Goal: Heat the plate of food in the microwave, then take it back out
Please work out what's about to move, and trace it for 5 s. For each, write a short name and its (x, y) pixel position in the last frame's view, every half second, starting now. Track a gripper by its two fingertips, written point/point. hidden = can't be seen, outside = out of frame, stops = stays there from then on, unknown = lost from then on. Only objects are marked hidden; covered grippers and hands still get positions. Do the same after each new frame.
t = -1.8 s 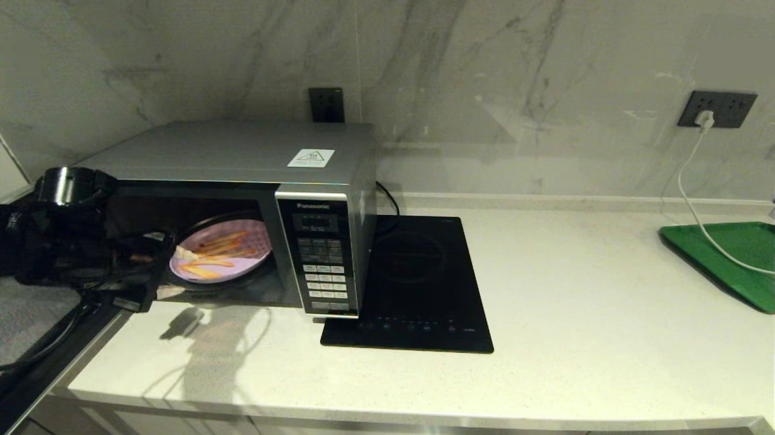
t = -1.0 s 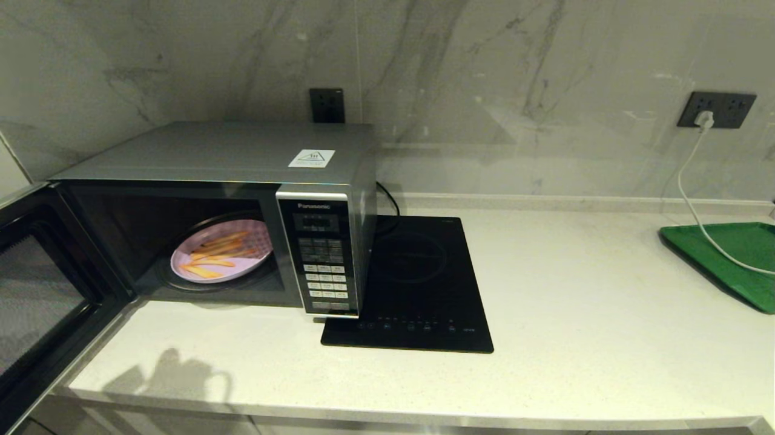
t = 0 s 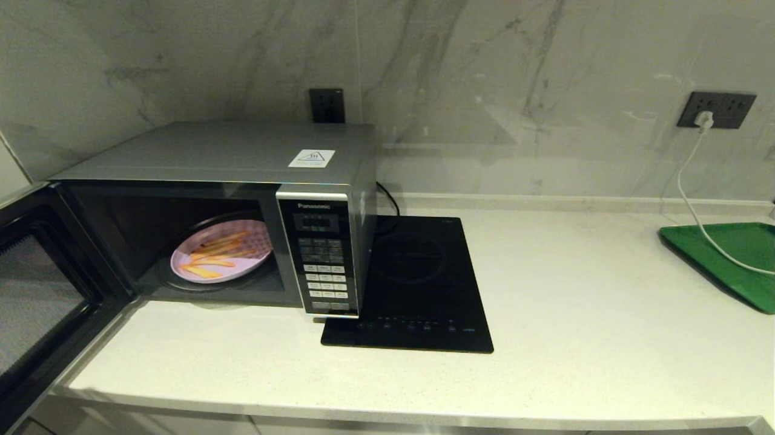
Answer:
silver microwave door with dark window: (39, 302) (39, 302) (44, 313) (111, 297) (176, 266) (180, 257) (181, 254) stops
robot's left gripper: outside outside outside (9, 287)/(11, 285) (136, 301)/(138, 299) (223, 254)/(224, 252) (251, 244)/(253, 243) (261, 222)/(262, 221) (257, 231)/(259, 230) (246, 319)/(248, 318) (307, 310)/(309, 310)

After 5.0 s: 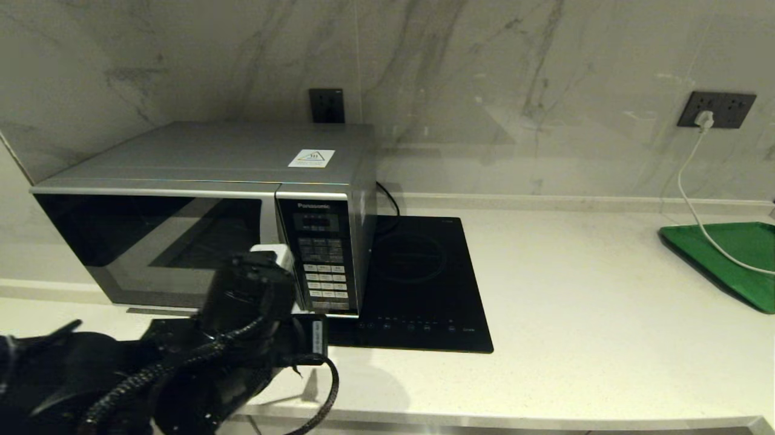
robot's left gripper: (307, 310)/(309, 310) (334, 321)/(335, 321) (336, 312)/(337, 312) (341, 307)/(343, 307) (339, 304)/(341, 304) (340, 296)/(342, 296) (330, 312)/(332, 312) (300, 362)/(302, 362) (152, 241)/(154, 241) outside outside

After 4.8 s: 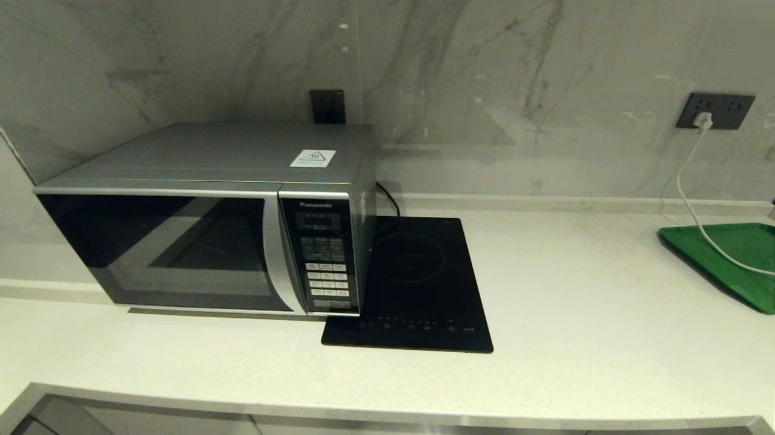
robot's left gripper: outside outside outside outside outside outside outside outside (89, 132)/(90, 131) (87, 186)/(86, 185) (164, 285)/(157, 279)

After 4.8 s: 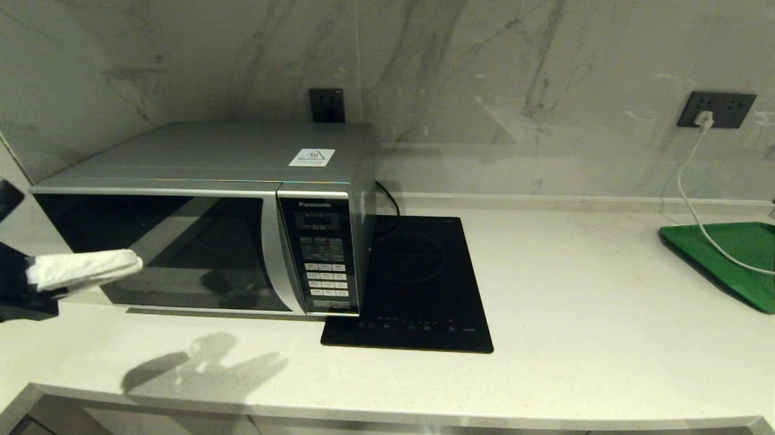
robot's left gripper: (140, 259)/(135, 253) (192, 294)/(184, 293) (231, 273)/(227, 288) (264, 269)/(262, 290) (271, 264)/(269, 289) (283, 263)/(280, 291) (286, 268)/(283, 294) (262, 290)/(258, 303) (226, 293)/(231, 302) (158, 295)/(163, 299) (176, 180)/(177, 180)

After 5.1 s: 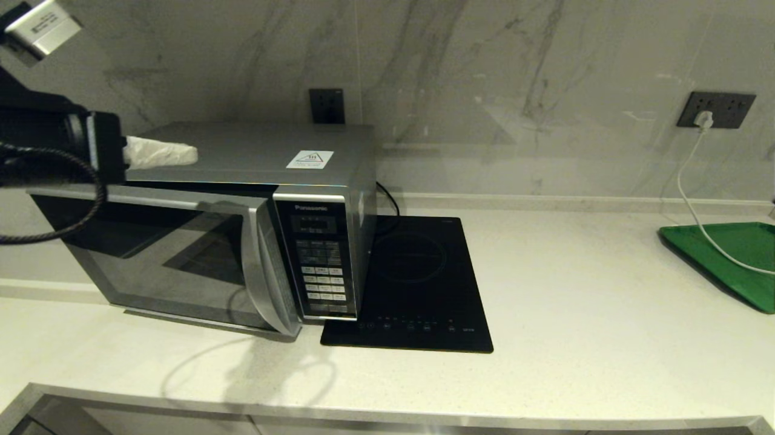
silver microwave door with dark window: (177, 256) (177, 256) (177, 256) (175, 260) (174, 264) (142, 285) (61, 329) (42, 307) (40, 305) (42, 311) (44, 317)
robot's left gripper: (191, 148)/(193, 148) (203, 140)/(205, 140) (213, 160)/(215, 160) (222, 174)/(223, 174) (223, 188)/(224, 188) (191, 196)/(193, 196) (94, 245)/(97, 245) (65, 246)/(67, 246) (86, 275)/(88, 274) (24, 300)/(25, 298) (17, 312)/(18, 310)

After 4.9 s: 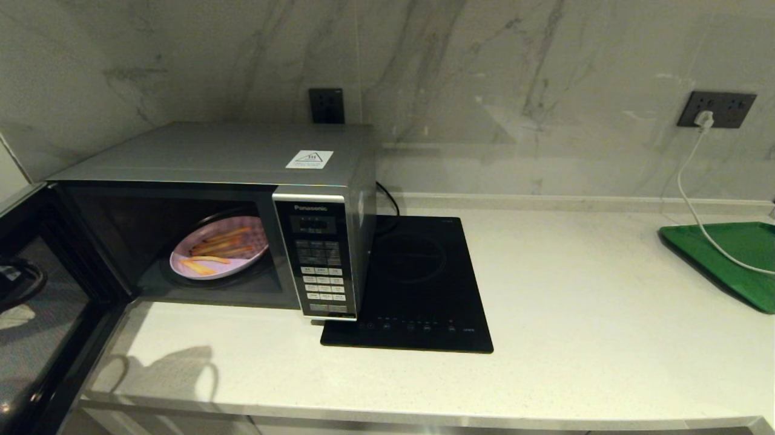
silver microwave door with dark window: (45, 318) (42, 309) (39, 303) stops
robot's left gripper: (19, 311)/(21, 309) outside (8, 322)/(9, 320) (118, 303)/(119, 301) (170, 314)/(186, 276) (180, 315)/(198, 266) (183, 321)/(204, 268) (183, 319)/(204, 264) (181, 312)/(202, 257) (184, 309)/(204, 255) (185, 315)/(206, 262)

